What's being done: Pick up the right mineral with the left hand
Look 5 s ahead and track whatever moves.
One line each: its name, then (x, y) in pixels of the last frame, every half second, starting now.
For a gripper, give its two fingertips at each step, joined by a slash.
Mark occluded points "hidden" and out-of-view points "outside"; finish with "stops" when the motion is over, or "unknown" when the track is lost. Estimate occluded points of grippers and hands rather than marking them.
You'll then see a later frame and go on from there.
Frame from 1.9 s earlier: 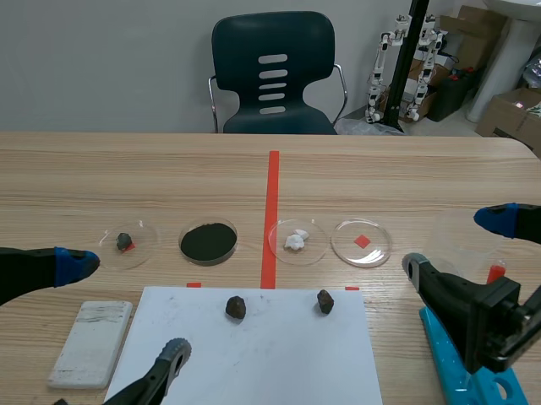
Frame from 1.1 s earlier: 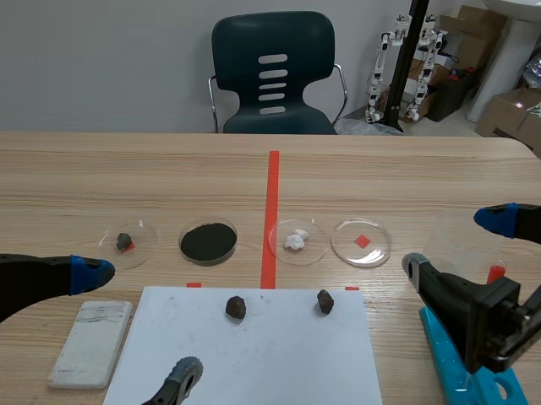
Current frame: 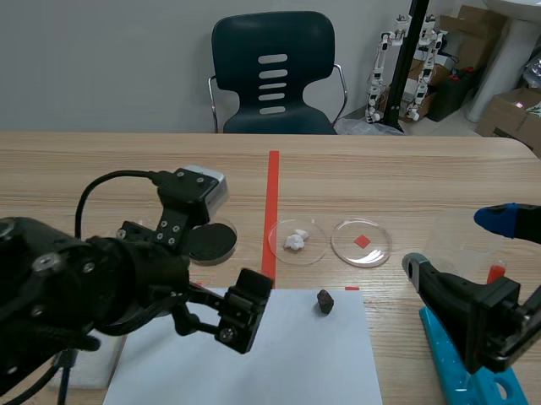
robot's left gripper: (175, 261)/(245, 284) (247, 266)/(321, 282) (278, 260)/(349, 279) (276, 265)/(344, 285) (276, 262)/(344, 281) (284, 265)/(352, 284) (280, 272)/(347, 290) (290, 276)/(356, 298) (291, 278)/(356, 303) (288, 282)/(352, 305) (307, 289)/(331, 298)

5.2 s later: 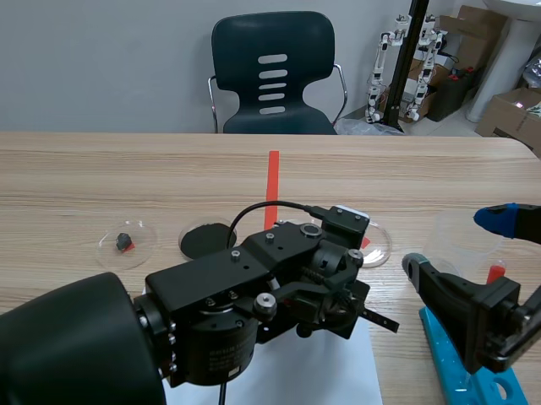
dark brown mineral: hidden hidden hidden hidden (193, 240) (57, 259) (34, 277) stops
robot's left gripper: (311, 291)/(326, 296) (314, 291)/(324, 295) (329, 279)/(339, 283) (293, 266)/(303, 268) (179, 239)/(190, 242) (23, 257)/(35, 262) (2, 276)/(16, 283) stops

